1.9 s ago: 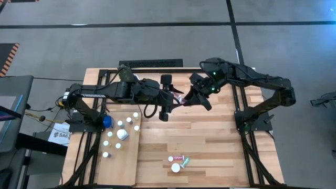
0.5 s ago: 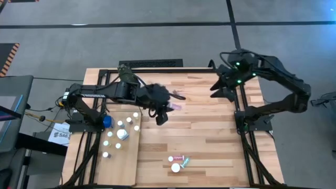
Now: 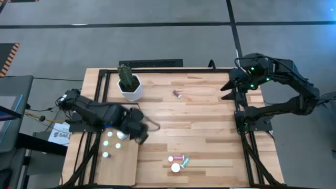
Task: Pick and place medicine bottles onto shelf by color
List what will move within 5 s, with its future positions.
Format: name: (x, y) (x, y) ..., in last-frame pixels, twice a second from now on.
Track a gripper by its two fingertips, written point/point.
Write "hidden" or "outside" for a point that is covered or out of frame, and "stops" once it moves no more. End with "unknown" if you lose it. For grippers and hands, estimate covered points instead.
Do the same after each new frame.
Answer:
robot's left gripper: (134, 128)/(137, 130) (119, 158)/(122, 159) (112, 163)/(115, 164) (113, 158)/(116, 159) (114, 158)/(117, 160) (113, 156)/(119, 158) (113, 156)/(120, 157) (122, 151)/(129, 152) (142, 127)/(148, 130) (140, 116)/(145, 120) (132, 105)/(137, 110)
robot's right gripper: (221, 99)/(220, 91) (218, 102)/(217, 93) (211, 103)/(212, 95) (207, 103)/(207, 96) (206, 103)/(207, 95) (207, 103)/(207, 96) (207, 103)/(208, 96) (205, 99)/(207, 91) (193, 92)/(196, 86) (181, 92)/(186, 88) (174, 93)/(180, 90)

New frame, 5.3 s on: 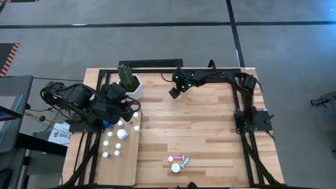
magenta medicine bottle with blue base: (177, 94) (178, 94) hidden hidden (196, 60) (203, 71) (202, 84) (199, 88) (195, 90) (191, 92) (192, 95)
robot's left gripper: (129, 97)/(134, 102) (129, 96)/(134, 101) (129, 96)/(134, 101) (135, 87)/(140, 93) (170, 82)/(175, 90) (185, 76)/(190, 86) (191, 80)/(194, 94) (197, 87)/(195, 99) (198, 89)/(195, 101) (198, 93)/(196, 100) (197, 98)/(197, 101)
robot's right gripper: (172, 93)/(178, 89) (173, 95)/(177, 91) (174, 93)/(176, 91) (175, 66)/(177, 64) (198, 54)/(196, 51) (206, 70)/(203, 65) (203, 83)/(200, 77) (200, 89)/(197, 82) (197, 90)/(193, 84) (191, 91)/(188, 85) (190, 96)/(187, 91)

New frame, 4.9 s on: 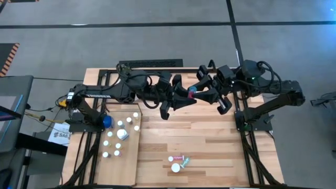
magenta medicine bottle with blue base: (192, 93) (191, 101) (186, 111) (184, 112) (184, 112) (185, 112) (185, 111) (194, 99) (204, 82) (202, 79) (197, 78)
robot's left gripper: (197, 97)/(196, 100) (195, 106)/(195, 109) (187, 116)/(187, 118) (185, 118)/(186, 119) (185, 117)/(186, 119) (185, 117)/(186, 119) (186, 116)/(187, 118) (193, 96)/(194, 103) (192, 77)/(195, 87) stops
robot's right gripper: (190, 94)/(187, 88) (196, 106)/(191, 97) (190, 112)/(187, 103) (184, 113)/(181, 106) (184, 112)/(183, 107) (186, 115)/(183, 108) (185, 113)/(184, 109) (196, 102)/(194, 98) (207, 82)/(206, 79) (205, 78)/(204, 75) (200, 77)/(199, 75)

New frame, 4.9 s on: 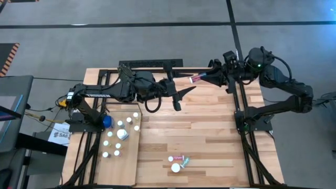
magenta medicine bottle with blue base: (197, 78) (198, 79) (198, 79) (198, 78) (198, 79) (199, 81) (192, 100) hidden hidden hidden hidden
robot's left gripper: (193, 75)/(195, 86) (195, 78)/(196, 84) (194, 77)/(196, 86) (193, 74)/(196, 84) (193, 76)/(196, 84) (195, 79)/(196, 84) (194, 89)/(195, 93) (164, 130)/(166, 133) (130, 145)/(133, 147) (130, 150)/(132, 152) (128, 146)/(131, 149)
robot's right gripper: (201, 77)/(199, 75) (201, 78)/(199, 75) (201, 78)/(199, 75) (201, 77)/(200, 75) (201, 78)/(200, 75) (202, 81)/(200, 77) (214, 86)/(212, 81) (215, 94)/(215, 87) (203, 96)/(204, 89) (195, 96)/(197, 90) (195, 96)/(197, 90)

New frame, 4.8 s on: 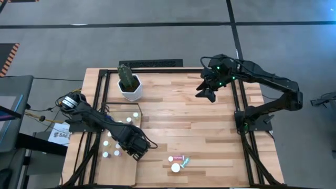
teal medicine bottle: (185, 162) (185, 162) (185, 162) (185, 162) (185, 162) (185, 162) (185, 162) (185, 162) (186, 161) (186, 161) (188, 150)
robot's left gripper: (128, 148)/(131, 150) (127, 144)/(131, 148) (128, 145)/(133, 149) (148, 136)/(154, 140) (164, 136)/(168, 140) (156, 159)/(159, 166) (166, 169)/(168, 176) (168, 168)/(169, 175) (168, 168)/(169, 175) (168, 168)/(169, 175) (170, 160)/(172, 168)
robot's right gripper: (195, 96)/(197, 90) (195, 96)/(197, 90) (198, 96)/(199, 90) (204, 114)/(202, 106) (204, 131)/(203, 122) (196, 163)/(192, 153) (194, 166)/(188, 158) (189, 164)/(185, 155) (188, 164)/(185, 156) (190, 162)/(188, 158) (196, 155)/(194, 151)

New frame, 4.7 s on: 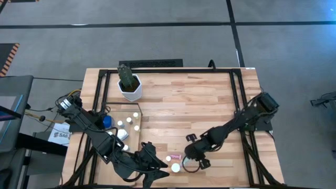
teal medicine bottle: (186, 161) (190, 143) (194, 125) (192, 114) (192, 112) (191, 111) (191, 112) (191, 114) (191, 117) (187, 123) (185, 125)
robot's left gripper: (168, 167)/(169, 175) (174, 146)/(177, 152) (183, 119)/(189, 126) (184, 112)/(190, 117) (185, 110)/(191, 115) (187, 112)/(191, 115) (188, 113)/(190, 115) (185, 115)/(188, 118) (184, 114)/(188, 118) (182, 116)/(186, 121) (181, 119)/(185, 123)
robot's right gripper: (192, 160)/(191, 156) (197, 148)/(196, 144) (199, 129)/(198, 125) (195, 117)/(195, 113) (196, 117)/(195, 113) (194, 116)/(194, 112) (193, 118)/(193, 115) (193, 121)/(193, 117) (194, 123)/(194, 120) (191, 131)/(192, 128) (187, 130)/(187, 127)

